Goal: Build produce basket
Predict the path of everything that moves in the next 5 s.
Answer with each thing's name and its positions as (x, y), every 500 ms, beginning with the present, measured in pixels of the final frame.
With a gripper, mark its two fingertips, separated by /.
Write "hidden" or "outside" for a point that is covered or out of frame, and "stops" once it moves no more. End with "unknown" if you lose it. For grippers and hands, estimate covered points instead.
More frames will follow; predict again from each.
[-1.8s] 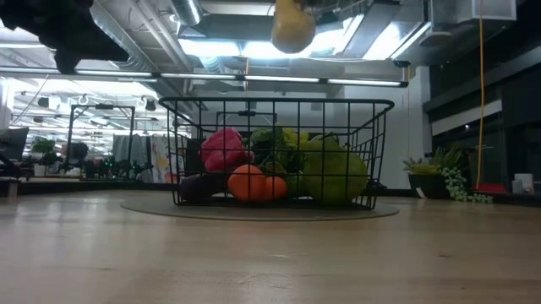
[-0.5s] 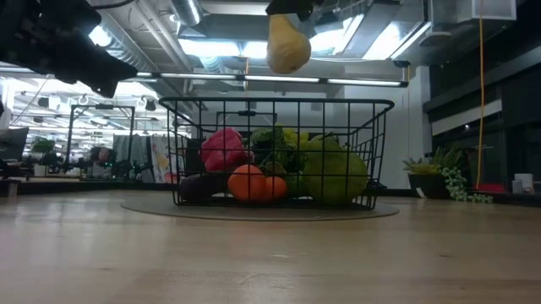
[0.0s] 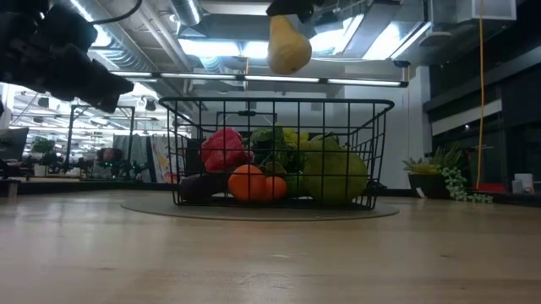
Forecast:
yellow pear: (288, 47) (292, 53) (282, 51) (254, 91) (223, 150) (215, 154) stops
robot's left gripper: (131, 84)/(131, 84) (125, 109)/(125, 109) stops
robot's right gripper: (268, 17)/(268, 17) (271, 22)/(271, 22) (262, 31)/(262, 31) (252, 8)/(252, 8) (244, 7)/(243, 16) (312, 61)/(310, 73) (345, 46)/(334, 58) (365, 43)/(346, 54) (426, 64)/(406, 76) outside (471, 103)/(455, 108)

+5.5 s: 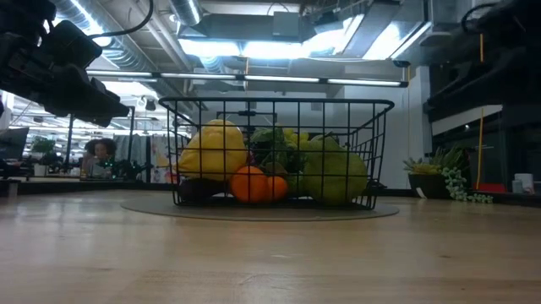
robot's right gripper: (438, 111)/(424, 111) (425, 107)/(417, 109) (422, 87)/(416, 93) (416, 94)/(415, 99) (415, 90)/(415, 96) (414, 93)/(415, 96) (420, 85)/(415, 90) (424, 93)/(415, 98) (422, 72)/(414, 78) (422, 76)/(414, 83) (422, 83)/(414, 89)

